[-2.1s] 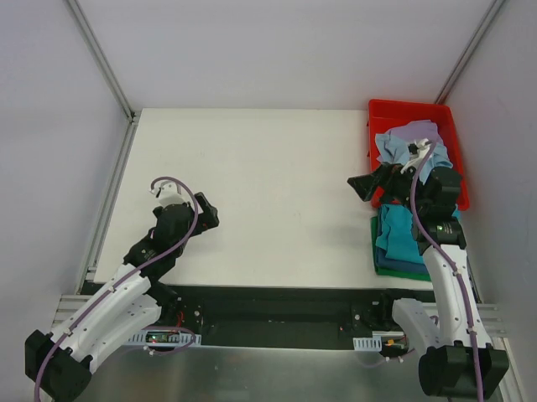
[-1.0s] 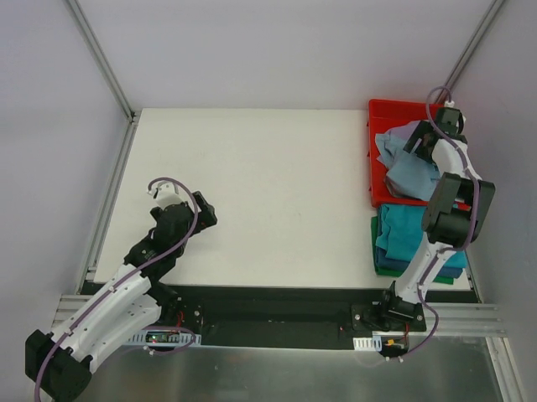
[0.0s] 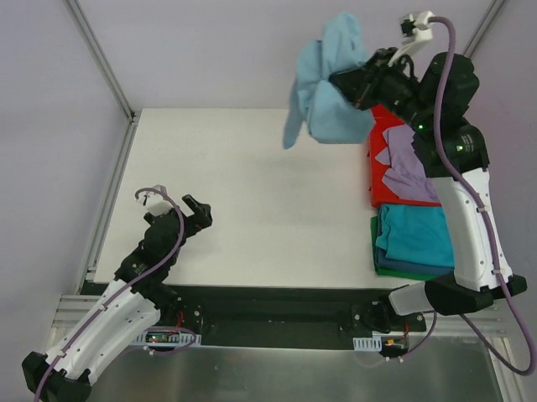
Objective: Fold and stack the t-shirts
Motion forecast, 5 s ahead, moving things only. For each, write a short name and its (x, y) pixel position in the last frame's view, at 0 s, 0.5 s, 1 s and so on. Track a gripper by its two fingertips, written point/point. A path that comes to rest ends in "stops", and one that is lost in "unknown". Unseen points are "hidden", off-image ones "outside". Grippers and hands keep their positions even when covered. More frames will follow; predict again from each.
light blue printed t-shirt: (330, 88) (266, 160) (268, 221) (268, 222) (268, 222) (270, 218) (278, 213) (291, 215) (292, 216) (298, 207) (294, 187)
robot's left gripper: (181, 215)/(207, 205) (169, 222)/(191, 206) (186, 236)/(210, 221) (173, 240)/(194, 220) (173, 245)/(194, 225) (175, 244)/(195, 224) (199, 247)/(218, 232) (229, 243)/(241, 237) (236, 256)/(251, 253) (246, 242)/(247, 242) (193, 142)/(193, 141)
robot's right gripper: (334, 76)/(336, 75) (279, 151)/(302, 154) (301, 199)/(326, 198) (223, 283)/(230, 257) (224, 283)/(229, 262) (236, 263)/(236, 263) (318, 196)/(318, 196) (349, 209)/(349, 209) (350, 211)/(350, 211) (357, 207)/(357, 207) (405, 145)/(405, 145)

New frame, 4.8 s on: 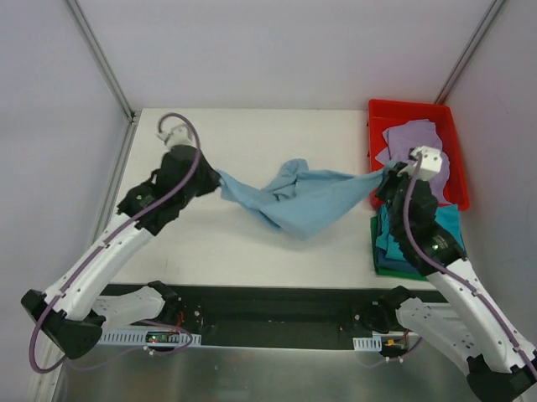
light blue printed t-shirt: (302, 196) (285, 176) (272, 179) (277, 132) (281, 126) (275, 165) (271, 184) (271, 184) (271, 184) (267, 189) (265, 191)
robot's left gripper: (219, 175)/(219, 175) (157, 110)/(158, 110) (118, 64)/(119, 64) (162, 37)/(163, 36) (171, 93)/(172, 93) (185, 212)/(211, 209) (198, 208)/(221, 198) (206, 218)/(228, 206) (206, 217)/(227, 204) (199, 229)/(220, 214) (173, 257)/(194, 235)
robot's right gripper: (387, 170)/(387, 170) (413, 128)/(413, 128) (418, 111)/(418, 111) (381, 64)/(381, 64) (373, 113)/(373, 113) (338, 209)/(356, 208) (327, 208)/(351, 205) (313, 226)/(339, 228) (325, 241)/(352, 246) (334, 247)/(360, 252) (330, 240)/(356, 243)

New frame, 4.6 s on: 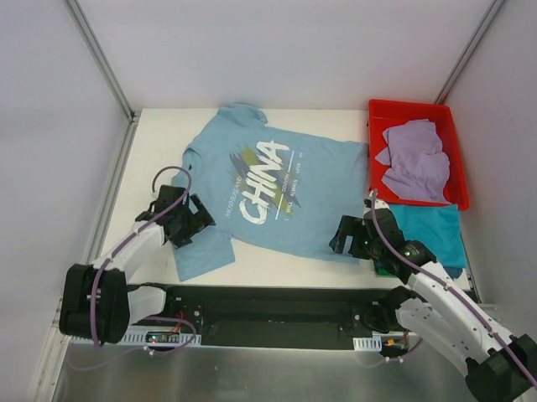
light blue printed t-shirt: (265, 191) (265, 191) (265, 191) (265, 191) (266, 189) (266, 190) (262, 197) (257, 206) (259, 200) (262, 190) (263, 185)
robot's left gripper: (191, 239)/(214, 222) (172, 267)/(192, 244) (177, 281)/(187, 270) (185, 272)/(185, 272) (193, 244)/(194, 244) (192, 240)/(192, 239) (173, 261)/(174, 261) (178, 259)/(178, 259) (191, 217)/(191, 217) (196, 186)/(196, 185) (196, 163)/(196, 163)
robot's right gripper: (331, 244)/(357, 248) (332, 238)/(358, 241) (336, 236)/(363, 240) (336, 238)/(362, 241) (337, 252)/(359, 257) (348, 259)/(352, 260) (346, 268)/(346, 268) (345, 277)/(345, 277) (345, 251)/(345, 251) (353, 237)/(353, 237) (355, 232)/(355, 232)

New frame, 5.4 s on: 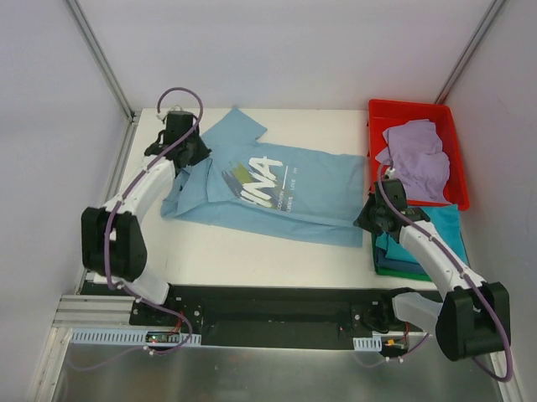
light blue printed t-shirt: (263, 183) (263, 183) (263, 183) (261, 186) (254, 205) (251, 209) stops
robot's left gripper: (207, 153)/(208, 153) (221, 144)/(242, 140) (205, 170)/(229, 162) (190, 200)/(211, 185) (176, 239)/(197, 220) (189, 235)/(211, 217) (202, 232)/(211, 225) (209, 220)/(210, 220) (220, 201)/(221, 201) (230, 196)/(247, 187) (214, 204)/(239, 193)
robot's right gripper: (357, 222)/(357, 223) (347, 205)/(366, 214) (324, 207)/(349, 214) (319, 205)/(343, 212) (322, 222)/(346, 228) (320, 228)/(342, 231) (318, 231)/(341, 235) (318, 230)/(340, 234) (318, 230)/(341, 234) (319, 231)/(342, 234) (322, 230)/(345, 233)

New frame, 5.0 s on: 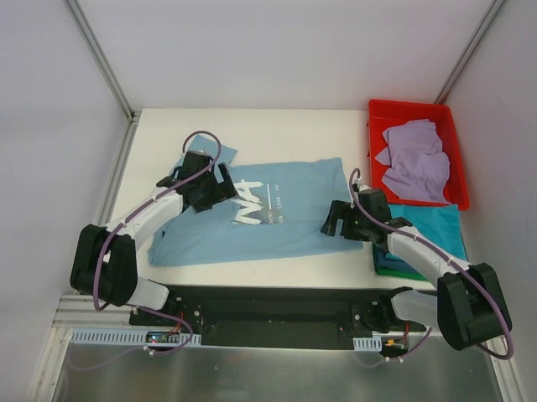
light blue printed t-shirt: (251, 209) (252, 209) (255, 216) (251, 221) (249, 224) stops
robot's left gripper: (213, 205)/(238, 194) (208, 221)/(232, 209) (205, 228)/(229, 216) (199, 237)/(223, 223) (194, 243)/(219, 228) (180, 167)/(205, 152) (188, 130)/(210, 122) (196, 137)/(213, 129) (199, 145)/(214, 140) (199, 146)/(208, 143) (199, 150)/(208, 148)
robot's right gripper: (322, 230)/(345, 233) (326, 239)/(350, 244) (326, 262)/(350, 269) (329, 263)/(354, 272) (332, 260)/(358, 267) (333, 226)/(360, 232) (335, 220)/(362, 227) (334, 220)/(361, 227) (333, 223)/(360, 230) (334, 225)/(360, 232) (335, 226)/(360, 234)

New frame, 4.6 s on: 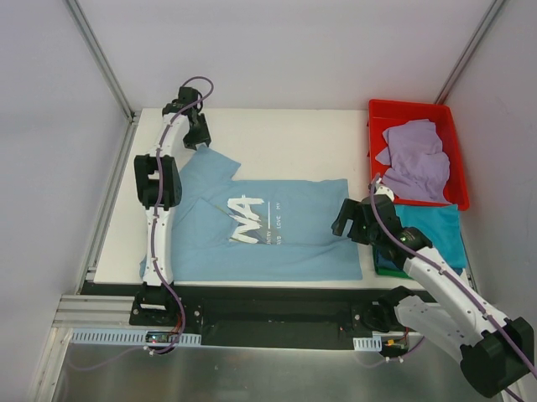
light blue printed t-shirt: (248, 224) (248, 224) (248, 224) (248, 224) (248, 225) (248, 225) (248, 225) (248, 225) (249, 227) (251, 231) (252, 239)
robot's left gripper: (198, 148)/(208, 145) (199, 152)/(208, 150) (200, 155)/(204, 154) (203, 155)/(204, 155) (205, 161)/(206, 161) (203, 165)/(203, 165) (201, 161)/(202, 161) (203, 164)/(203, 164) (201, 166)/(201, 166) (191, 196)/(191, 196) (175, 207)/(175, 207)
robot's right gripper: (334, 226)/(360, 233) (335, 227)/(360, 235) (336, 227)/(361, 235) (329, 205)/(356, 211) (328, 178)/(353, 185) (330, 168)/(350, 173) (333, 173)/(347, 176) (338, 177)/(346, 178) (336, 182)/(336, 182) (336, 192)/(336, 192) (343, 199)/(343, 199)

